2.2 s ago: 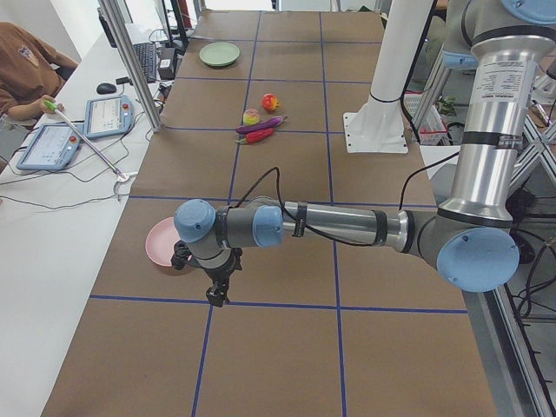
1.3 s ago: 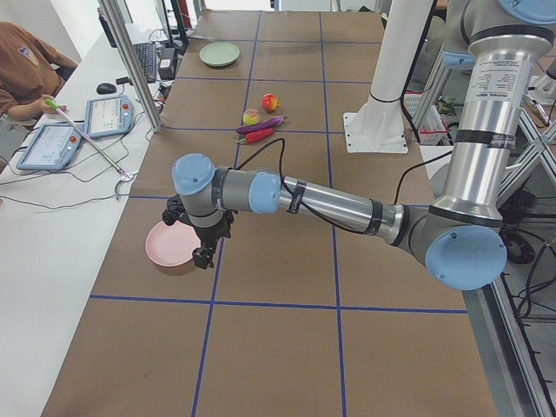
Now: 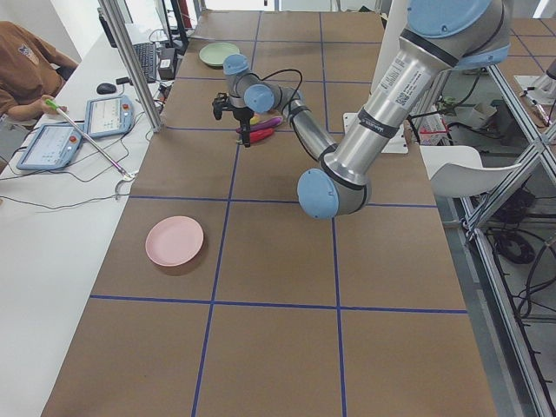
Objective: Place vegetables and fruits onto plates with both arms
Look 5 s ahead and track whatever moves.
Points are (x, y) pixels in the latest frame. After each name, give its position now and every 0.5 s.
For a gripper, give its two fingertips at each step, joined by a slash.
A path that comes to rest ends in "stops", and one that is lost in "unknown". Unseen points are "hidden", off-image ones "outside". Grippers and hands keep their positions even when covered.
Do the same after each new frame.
red chili pepper: (257, 136) (257, 136) (257, 136) (257, 136) (255, 136) (245, 136) (235, 136) (220, 140) (194, 156) (182, 183) (169, 211)
robot's left gripper: (247, 148)/(247, 132) (251, 142)/(249, 128) (252, 140)/(250, 127) (254, 142)/(252, 132) (256, 144)/(255, 135) (257, 143)/(256, 138) (240, 141)/(239, 136) (215, 144)/(215, 139) (185, 162)/(186, 157) (161, 196)/(163, 191) (148, 227)/(152, 222)
robot's right gripper: (266, 10)/(266, 4) (263, 9)/(264, 4) (262, 9)/(264, 4) (262, 9)/(263, 4) (261, 9)/(263, 3) (260, 8)/(262, 3) (253, 8)/(256, 4) (249, 26)/(252, 20) (247, 49)/(251, 43) (246, 66)/(251, 59) (248, 82)/(253, 74)

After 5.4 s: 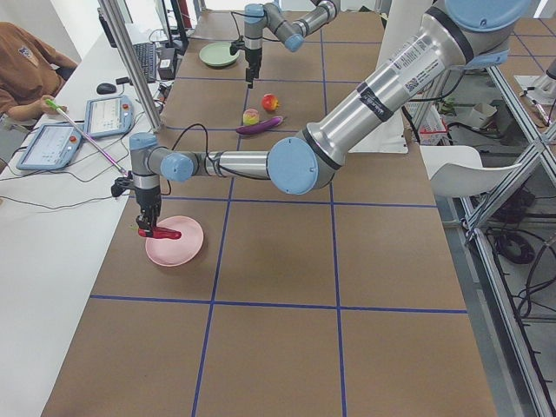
red chili pepper: (159, 233) (165, 247) stops
red pomegranate: (270, 102) (270, 102) (270, 102) (270, 102) (270, 102) (271, 102) (267, 96) (256, 79) (243, 58) (237, 43) (231, 42)
robot's left gripper: (150, 236)/(153, 231) (145, 239)/(155, 227) (143, 239)/(155, 225) (144, 239)/(155, 226) (144, 239)/(156, 225) (144, 233)/(155, 219) (159, 201)/(167, 186) (206, 153)/(206, 138) (249, 126)/(245, 112) (277, 117)/(272, 104) (281, 122)/(276, 110)
robot's right gripper: (251, 90)/(256, 81) (255, 99)/(260, 90) (258, 102)/(263, 91) (262, 105)/(266, 94) (264, 107)/(268, 96) (265, 107)/(269, 98) (265, 103)/(268, 95) (252, 82)/(257, 75) (238, 61)/(243, 54) (233, 47)/(236, 40) (223, 44)/(225, 37)

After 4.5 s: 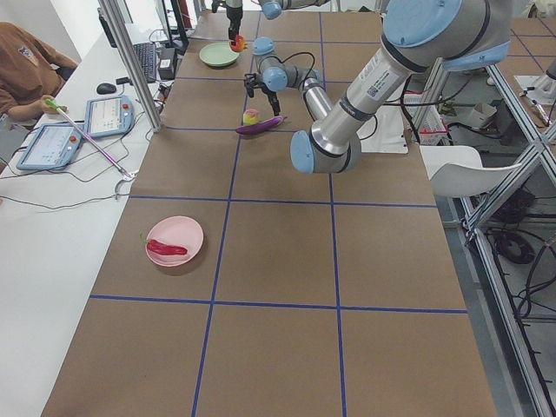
purple eggplant: (260, 126) (260, 126) (260, 126) (256, 125) (252, 124) (247, 123) (223, 136) (193, 153) (163, 170) (158, 188) (160, 206)
red pomegranate: (237, 43) (231, 42) (226, 40) (224, 44) (224, 48) (224, 53) stops
robot's left gripper: (276, 117)/(271, 103) (281, 122)/(276, 110) (279, 125)/(275, 113) (278, 126)/(274, 116) (276, 125)/(274, 120) (267, 121)/(266, 117) (251, 119)/(249, 116) (220, 132)/(220, 129) (186, 168)/(187, 164) (166, 202)/(169, 199) (167, 218)/(170, 216)
robot's right gripper: (233, 47)/(236, 40) (223, 44)/(225, 37) (221, 44)/(223, 37) (220, 45)/(222, 37) (219, 49)/(221, 41) (220, 53)/(222, 44) (219, 54)/(222, 45) (218, 55)/(223, 48) (220, 74)/(229, 67) (227, 90)/(237, 82) (234, 99)/(243, 91)

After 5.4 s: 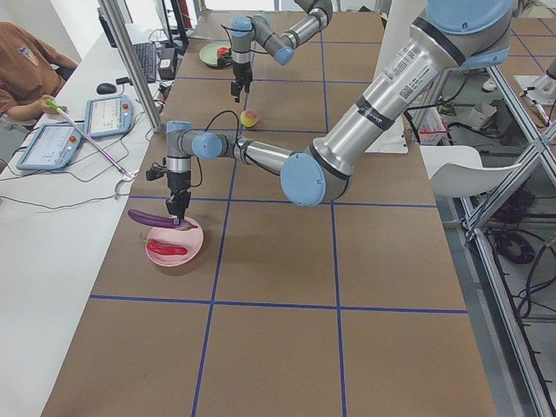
yellow-pink peach: (249, 118) (249, 118) (249, 118) (249, 118) (249, 118) (250, 118) (250, 119) (251, 119) (246, 111) (237, 96) (228, 80)
robot's left gripper: (177, 225)/(180, 223) (169, 224)/(181, 218) (159, 217)/(175, 210) (156, 218)/(172, 210) (155, 219)/(171, 211) (155, 219)/(171, 211) (154, 218)/(170, 210) (154, 217)/(170, 210) (154, 216)/(170, 209) (165, 209)/(180, 198) (189, 207)/(202, 190)
robot's right gripper: (238, 104)/(247, 95) (242, 109)/(250, 99) (249, 117)/(256, 107) (248, 117)/(255, 107) (246, 118)/(253, 108) (245, 120)/(252, 110) (246, 122)/(253, 112) (249, 125)/(255, 115) (248, 124)/(254, 116) (237, 110)/(244, 102) (226, 88)/(233, 82)

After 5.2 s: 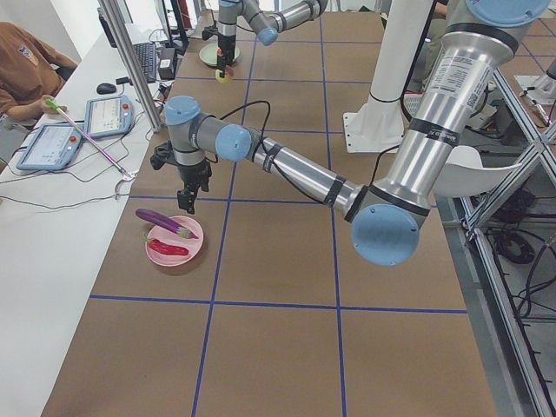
yellow-pink peach: (224, 74) (216, 49) (210, 36) (206, 33) (208, 37) (210, 40) (212, 44) (208, 48) stops
robot's left gripper: (192, 214)/(205, 194) (197, 228)/(209, 204) (201, 252)/(215, 227) (201, 262)/(215, 236) (201, 261)/(214, 236) (199, 260)/(213, 234) (200, 264)/(213, 238) (203, 276)/(219, 250) (214, 296)/(230, 268) (222, 306)/(237, 277) (228, 320)/(243, 289)
robot's right gripper: (222, 78)/(228, 71) (214, 53)/(217, 46) (212, 40)/(212, 32) (208, 42)/(208, 33) (211, 50)/(211, 40) (212, 50)/(211, 39) (220, 32)/(219, 23) (240, 14)/(240, 7) (263, 9)/(262, 3) (275, 11)/(275, 6) (280, 14)/(280, 8)

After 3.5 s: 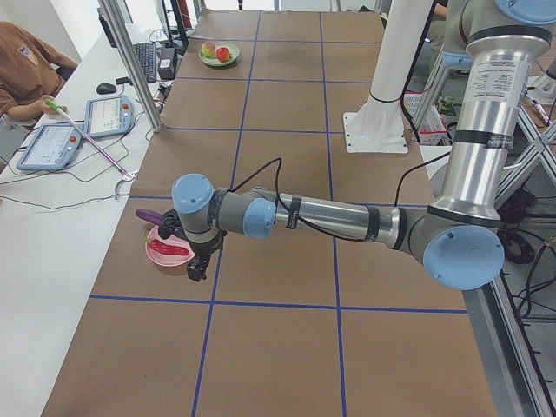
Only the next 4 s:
robot's left gripper: (204, 278)/(219, 251) (215, 297)/(231, 269) (222, 307)/(237, 277) (228, 320)/(243, 290) (231, 323)/(246, 293) (229, 317)/(244, 287) (231, 310)/(245, 280) stops
robot's right gripper: (242, 14)/(242, 6) (264, 9)/(263, 3) (276, 11)/(275, 6) stops

